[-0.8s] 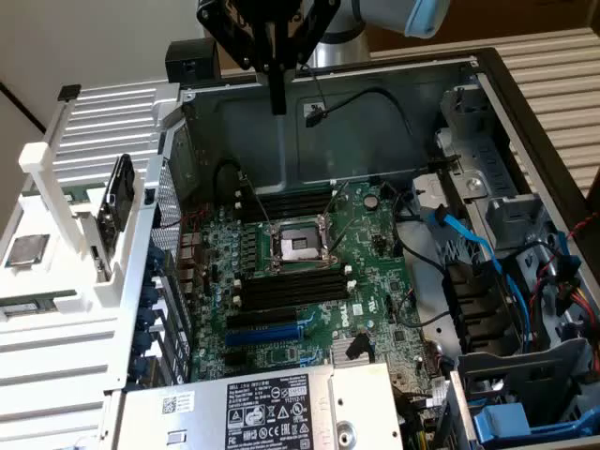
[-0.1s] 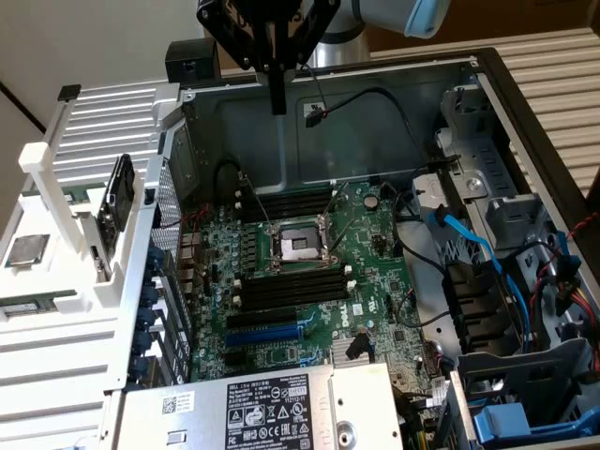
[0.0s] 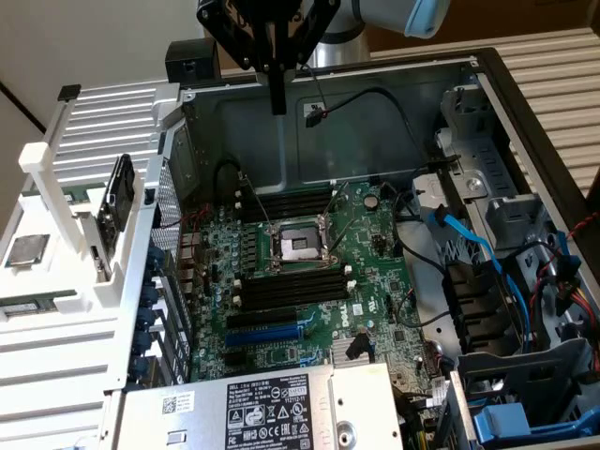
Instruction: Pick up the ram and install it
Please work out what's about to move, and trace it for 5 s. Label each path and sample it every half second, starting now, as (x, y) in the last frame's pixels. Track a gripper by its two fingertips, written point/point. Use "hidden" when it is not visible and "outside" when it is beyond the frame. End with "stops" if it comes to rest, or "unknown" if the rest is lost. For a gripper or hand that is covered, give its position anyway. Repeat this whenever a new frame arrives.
black robot gripper: (276, 113)/(283, 112) (276, 113)/(283, 112) (269, 114)/(276, 113) (258, 115)/(265, 114) (237, 118)/(245, 117) (217, 120)/(225, 119) (197, 123)/(204, 122) (173, 125)/(181, 125) (150, 128)/(158, 127) (124, 132)/(132, 131) (101, 135)/(108, 134)

